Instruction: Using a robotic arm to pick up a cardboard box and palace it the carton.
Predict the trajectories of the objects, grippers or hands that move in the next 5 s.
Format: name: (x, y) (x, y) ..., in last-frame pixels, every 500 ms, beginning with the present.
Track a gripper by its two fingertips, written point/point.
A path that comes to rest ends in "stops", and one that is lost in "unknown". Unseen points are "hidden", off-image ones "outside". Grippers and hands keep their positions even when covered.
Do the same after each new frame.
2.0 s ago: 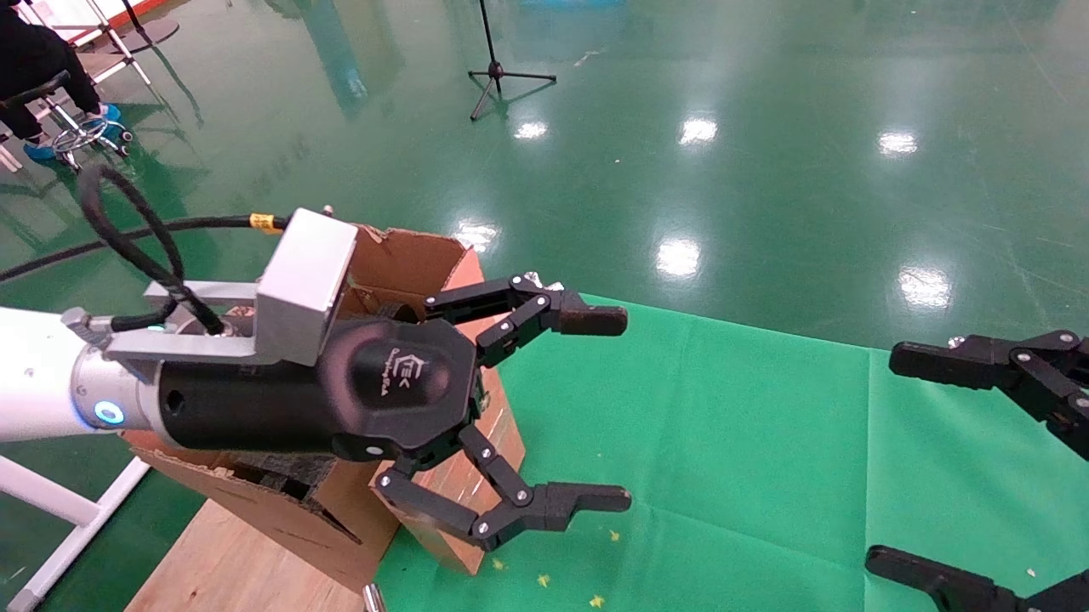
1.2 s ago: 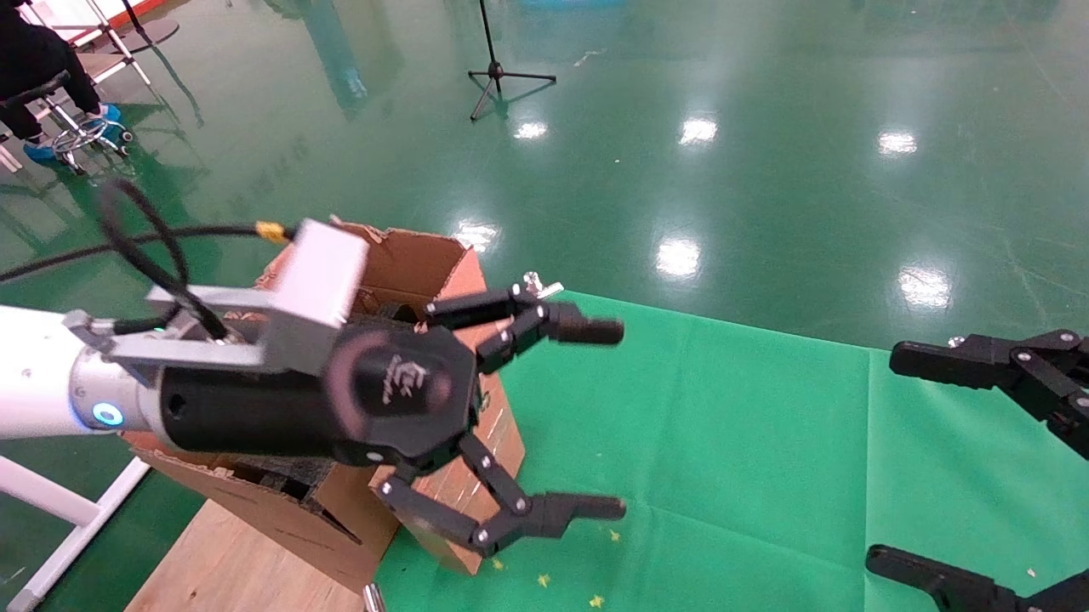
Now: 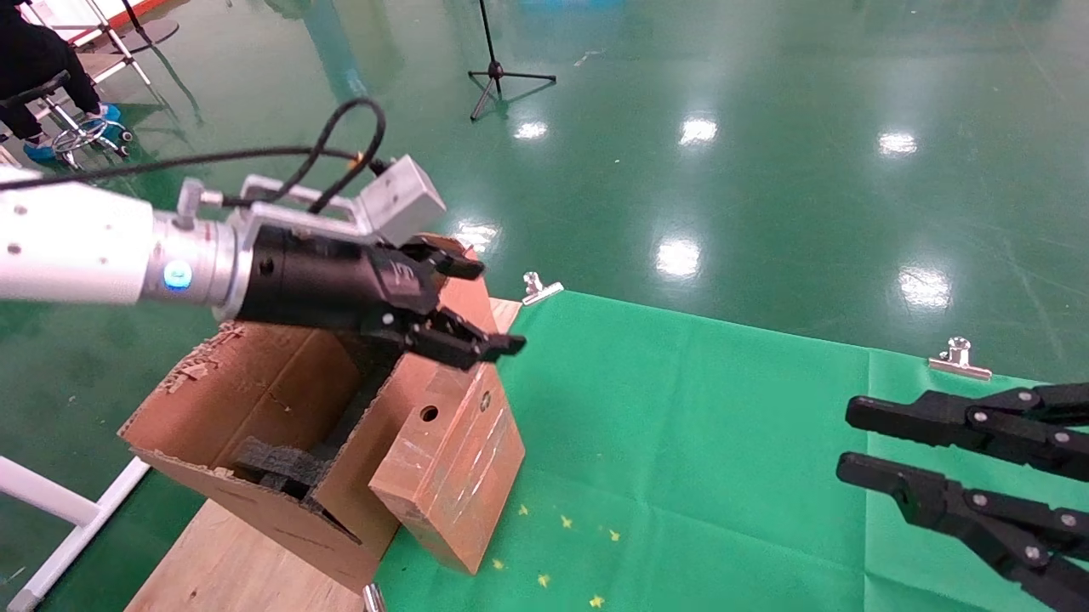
small taped cardboard box: (449, 459) (449, 459) (449, 459) (449, 459) (449, 459) (449, 459) (451, 444) (426, 338) (312, 203) (243, 332) (258, 350)
robot's left gripper: (517, 337)/(490, 274) (500, 346)/(460, 299) (482, 391)/(435, 350) (478, 432)/(427, 394) (480, 456)/(431, 416) (480, 454)/(432, 416) (477, 451)/(441, 423) (465, 347)/(450, 335) (297, 205)/(290, 199) (249, 307)/(243, 303) (259, 322)/(252, 318)
robot's right gripper: (1008, 532)/(1013, 462) (1004, 504)/(1005, 485) (1003, 499)/(1004, 489) (1003, 499)/(1004, 489) (1004, 499)/(1004, 489) (1004, 508)/(1006, 481) (1014, 547)/(1020, 452) (1043, 599)/(1051, 425) outside/(1067, 417) stops

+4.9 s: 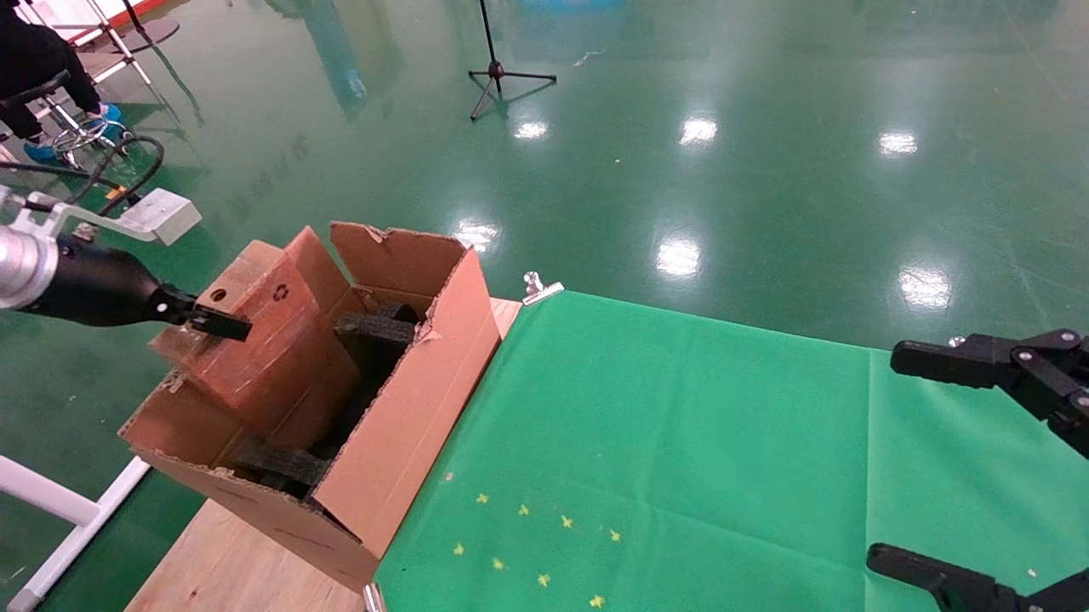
small taped cardboard box: (257, 343) (260, 370) (265, 392) (281, 395) (292, 396) (305, 400) (342, 425) stops
robot's left gripper: (257, 318)/(250, 314) (256, 359)/(249, 356) (248, 379)/(241, 376) (281, 380)/(274, 378) (295, 387)/(288, 384) (298, 387)/(282, 381) (313, 344)/(280, 330) (319, 251)/(274, 229) (344, 247)/(299, 222) (444, 262)/(408, 228) (532, 294)/(503, 241)

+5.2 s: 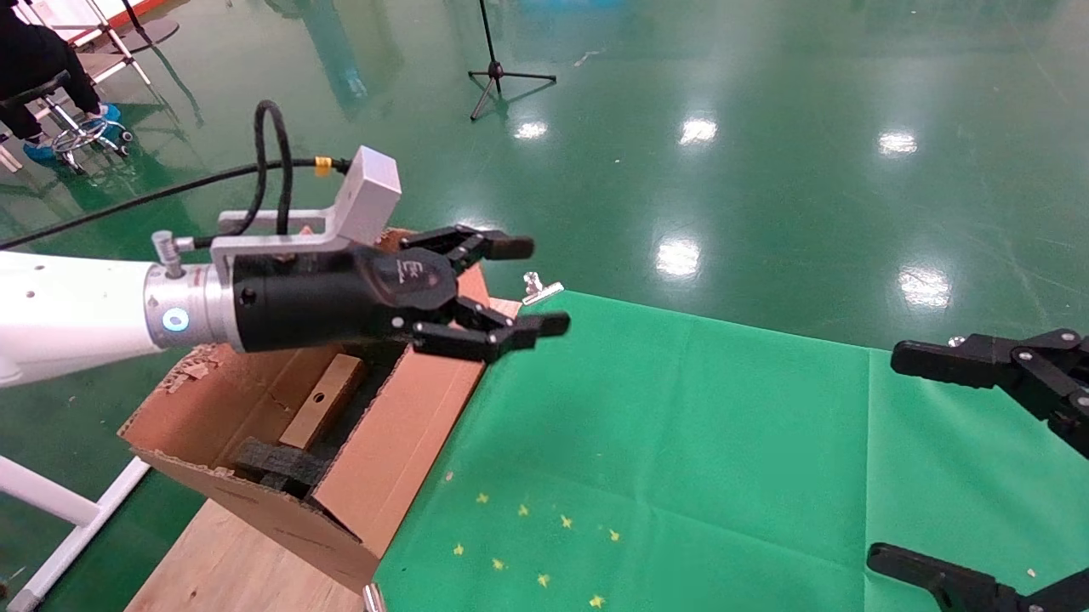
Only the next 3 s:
robot's left gripper: (561, 315)/(535, 250) (611, 414)/(601, 299) (621, 506)/(624, 347) (621, 490)/(622, 339) stops

